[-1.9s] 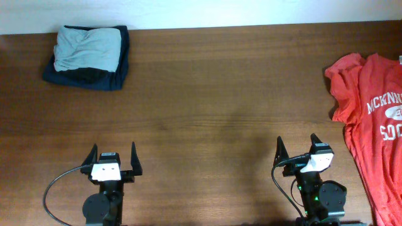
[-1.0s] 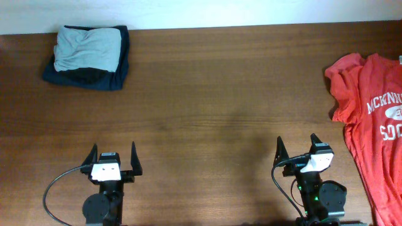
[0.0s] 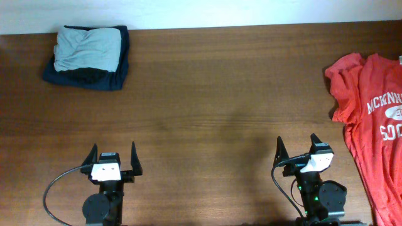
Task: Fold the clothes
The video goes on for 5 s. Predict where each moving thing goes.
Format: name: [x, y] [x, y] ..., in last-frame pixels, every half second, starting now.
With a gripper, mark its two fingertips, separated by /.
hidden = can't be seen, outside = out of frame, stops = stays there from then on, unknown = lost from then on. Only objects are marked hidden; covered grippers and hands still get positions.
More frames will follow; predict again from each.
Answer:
robot's right gripper: [280, 137]/[312, 135] [280, 137]/[312, 135] [280, 137]/[312, 135] [280, 137]/[312, 135] [287, 135]/[319, 136] [309, 120]/[345, 124] [329, 49]/[374, 57] [355, 42]/[391, 54] [335, 63]/[353, 64] [329, 70]/[344, 71] [327, 71]/[342, 73]

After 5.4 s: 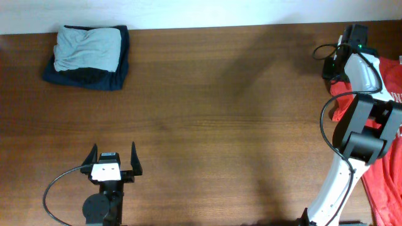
red printed soccer T-shirt: [376, 120] [376, 120] [375, 119] [374, 117] [374, 116] [368, 118] [343, 126] [306, 135] [279, 138] [254, 137] [240, 137]
robot's right gripper: [329, 74]/[341, 76] [335, 77]/[336, 77] [343, 70]/[343, 70] [364, 54]/[364, 54] outside [391, 20]/[391, 20] [290, 10]/[290, 10] [191, 40]/[191, 40] [137, 86]/[137, 86] [115, 94]/[115, 94] [101, 108]/[112, 91]

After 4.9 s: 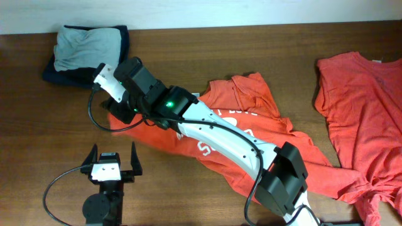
red printed soccer T-shirt: [242, 136] [236, 141] [236, 141] [236, 141] [236, 141] [236, 141] [236, 141] [236, 141] [236, 139] [235, 137] [228, 133]
robot's right gripper: [102, 106]/[111, 93] [149, 82]/[165, 69] [240, 55]/[255, 51] [237, 72]/[250, 71] [228, 73]/[241, 76] [232, 71]/[245, 75] [233, 72]/[245, 79] [234, 77]/[242, 82] [239, 73]/[239, 73] [222, 49]/[222, 49] [199, 40]/[199, 40]

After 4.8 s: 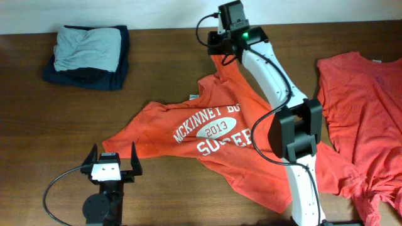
red printed soccer T-shirt: [234, 136] [219, 129] [206, 127] [205, 126] [207, 121] [208, 121] [208, 121] [208, 121] [208, 121] [208, 121] [217, 118]
robot's right gripper: [212, 43]/[212, 43] [178, 37]/[178, 37] [143, 51]/[143, 51] [185, 33]/[185, 33] [212, 13]/[213, 12] [203, 15]/[226, 8] [236, 38]/[264, 31] [279, 74]/[279, 74] [267, 97]/[267, 97] [276, 106]/[276, 106] [305, 112]/[306, 112]

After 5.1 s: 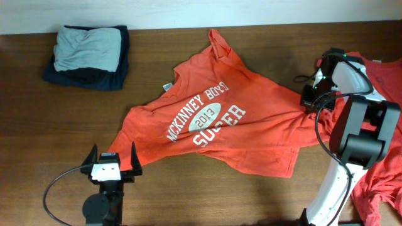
red printed soccer T-shirt: [219, 117] [219, 117] [219, 117] [219, 117] [219, 117] [219, 117] [219, 117] [219, 117] [216, 117] [213, 117] [209, 116]
robot's left gripper: [96, 145]/[131, 143] [92, 144]/[128, 141] [87, 134]/[129, 135] [98, 50]/[141, 69] [159, 12]/[183, 36] [202, 50]/[215, 74] [210, 47]/[210, 47] [195, 63]/[195, 63] [183, 66]/[183, 66] [138, 64]/[138, 64] [147, 55]/[147, 55]
robot's right gripper: [307, 112]/[307, 112] [307, 112]/[307, 112] [307, 112]/[307, 112] [307, 112]/[307, 112] [307, 112]/[308, 112] [307, 112]/[308, 112] [307, 112]/[308, 112] [307, 112]/[308, 113] [306, 112]/[308, 112] [294, 103]/[296, 103] [269, 94]/[271, 94]

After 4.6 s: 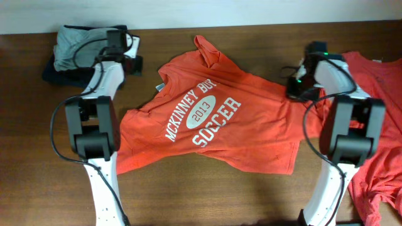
red printed soccer T-shirt: [212, 117] [208, 116] [205, 115] [193, 109] [183, 104] stops
robot's left gripper: [132, 65]/[132, 65] [164, 54]/[164, 54] [190, 63]/[190, 63] [172, 63]/[172, 63] [139, 62]/[139, 62] [138, 62]/[138, 62] [158, 46]/[160, 46] [165, 52]/[166, 52] [164, 52]/[166, 52] [164, 51]/[166, 51] [164, 55]/[166, 55]
robot's right gripper: [286, 98]/[289, 99] [269, 94]/[271, 95] [269, 94]/[271, 95] [267, 93]/[271, 94] [249, 78]/[256, 78] [244, 65]/[263, 63] [295, 73]/[302, 75] [290, 99]/[297, 100] [302, 92]/[310, 93] [297, 90]/[304, 92] [290, 81]/[297, 82]

